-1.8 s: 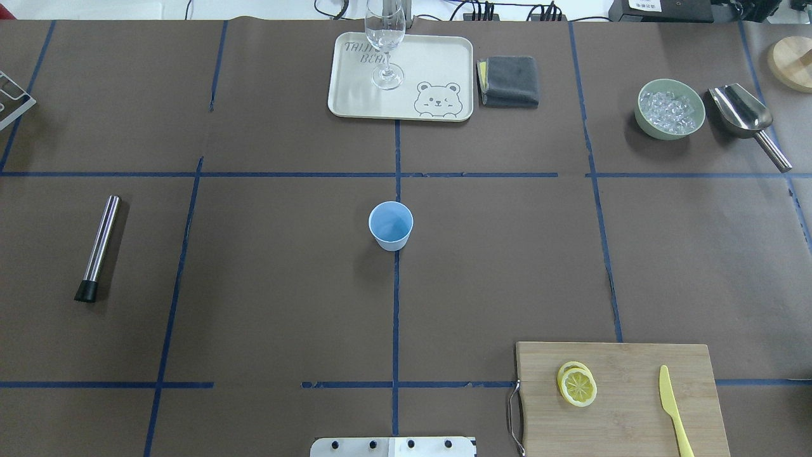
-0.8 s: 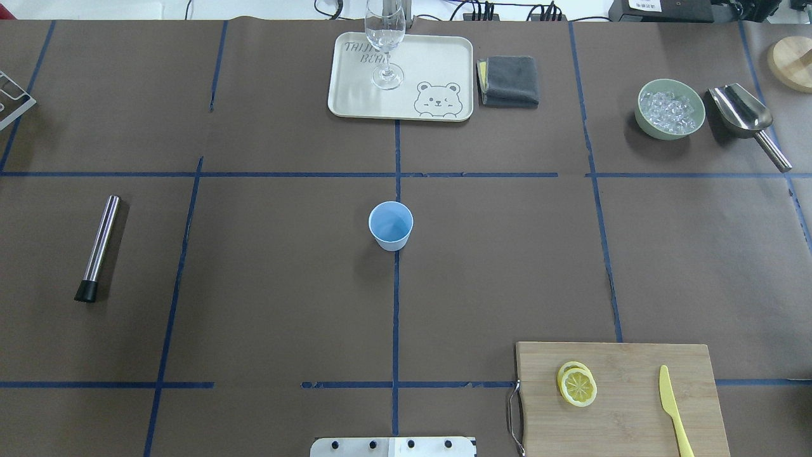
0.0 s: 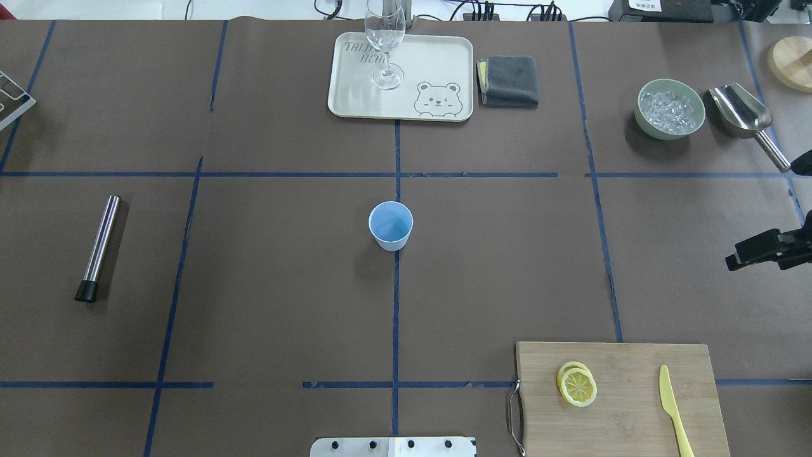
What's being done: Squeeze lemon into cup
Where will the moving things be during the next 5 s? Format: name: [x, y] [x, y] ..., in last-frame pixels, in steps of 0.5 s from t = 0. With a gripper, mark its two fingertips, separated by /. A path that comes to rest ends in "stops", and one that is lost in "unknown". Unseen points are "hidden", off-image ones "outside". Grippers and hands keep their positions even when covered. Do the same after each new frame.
robot's right gripper: [729, 265]/[777, 264] [639, 329]/[690, 331] [583, 383]/[636, 383] [554, 385]/[608, 385] [545, 386]/[597, 387] [546, 384]/[595, 385] [555, 381]/[594, 382] [559, 379]/[594, 380] [563, 376]/[593, 378] [569, 374]/[593, 375] [573, 372]/[597, 373]

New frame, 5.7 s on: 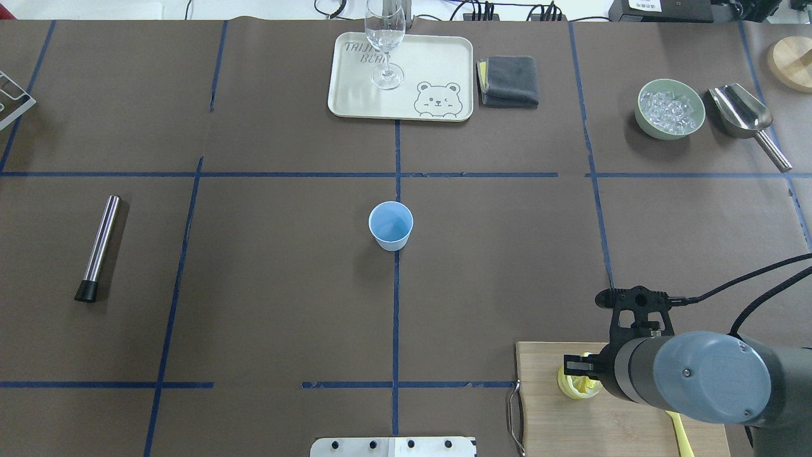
lemon slice: [585, 380] [548, 344] [511, 309] [475, 278] [438, 252] [401, 225] [392, 225] [392, 232] stops
robot's left gripper: outside outside outside outside outside outside outside outside outside outside/[19, 196] [49, 202]/[92, 207]
robot's right gripper: [578, 365]/[603, 367] [562, 354]/[587, 357] [508, 308]/[533, 312] [454, 247]/[478, 253] [398, 214]/[421, 222] [384, 205]/[407, 214] [382, 208]/[409, 219] [379, 209]/[411, 221] [411, 205]/[453, 221] [553, 213]/[605, 220] [683, 216]/[738, 211]

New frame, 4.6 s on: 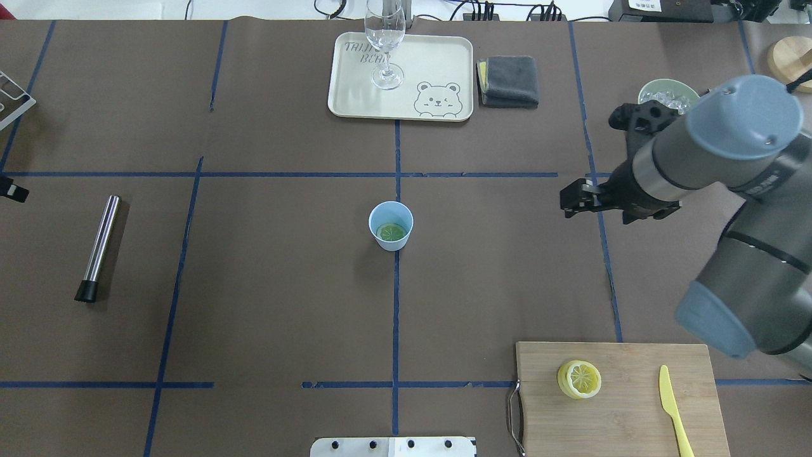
steel muddler with black tip: [99, 249] [99, 249] [99, 249] [96, 249] [98, 247] [131, 226] [276, 219] [367, 181] [383, 166] [382, 173] [385, 180]
robot's left gripper: outside/[26, 196] [54, 204]/[97, 209] [78, 217]/[118, 224] [94, 220]/[118, 224] [107, 221]/[120, 223] [145, 192]/[158, 196] [287, 181]/[299, 189] [381, 141]/[395, 151] [376, 137]/[393, 144] [375, 144]/[392, 149] [376, 154]/[392, 159]
robot's right gripper: [569, 213]/[621, 218] [693, 216]/[747, 211] [717, 222]/[771, 215] [717, 222]/[771, 215] [716, 223]/[770, 216] [716, 222]/[770, 216] [717, 222]/[771, 216] [721, 226]/[774, 222] [723, 229]/[777, 226] stops

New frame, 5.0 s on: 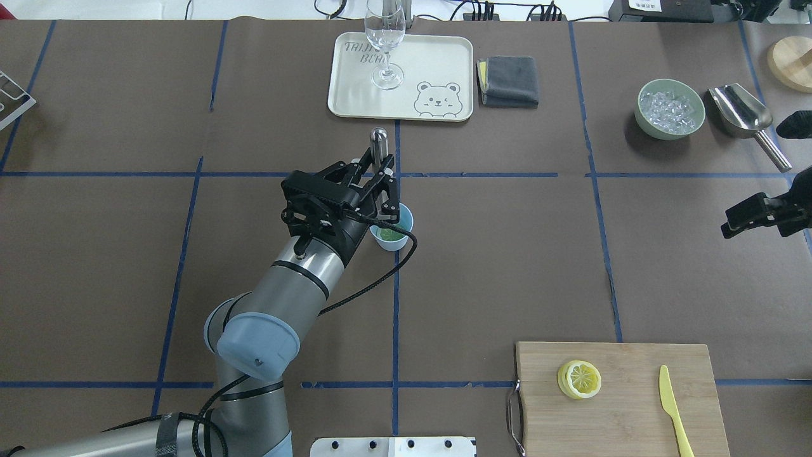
steel muddler with black tip: [384, 179] [389, 193] [393, 197] [399, 188] [400, 146] [370, 141] [301, 147] [232, 165] [154, 208] [117, 244] [110, 256]
robot's left gripper: [375, 153]/[392, 158] [382, 172]/[398, 178] [385, 177]/[400, 183] [394, 164]/[411, 171] [395, 113]/[415, 120] [366, 106]/[384, 114] [296, 118]/[312, 127] [234, 130]/[247, 137] [157, 172]/[172, 176] [118, 222]/[134, 223] [114, 231]/[128, 232]
robot's right gripper: [726, 233]/[779, 231] [726, 234]/[779, 232] [726, 234]/[779, 232] [726, 234]/[779, 232] [726, 235]/[779, 233] [726, 235]/[779, 233] [729, 236]/[782, 235] [735, 241]/[789, 240] [737, 244]/[791, 242] [740, 247]/[795, 246] [742, 248]/[796, 247]

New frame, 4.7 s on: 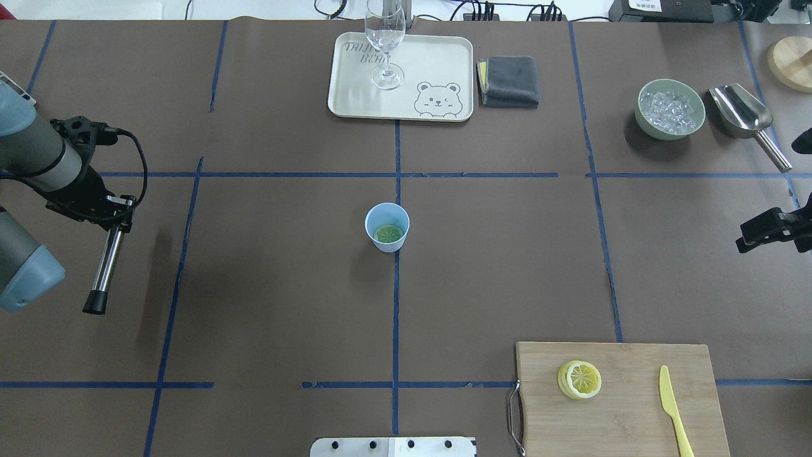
robot's left gripper: [114, 228]/[129, 229] [116, 230]/[130, 231] [117, 229]/[131, 230] [115, 230]/[129, 231] [114, 231]/[129, 232] [108, 227]/[134, 228] [49, 176]/[98, 183] outside outside outside outside
robot's right gripper: [741, 248]/[796, 247] [742, 248]/[796, 247] [741, 247]/[796, 247] [740, 247]/[795, 247] [740, 247]/[795, 247] [740, 247]/[795, 247] [766, 239]/outside outside outside stops

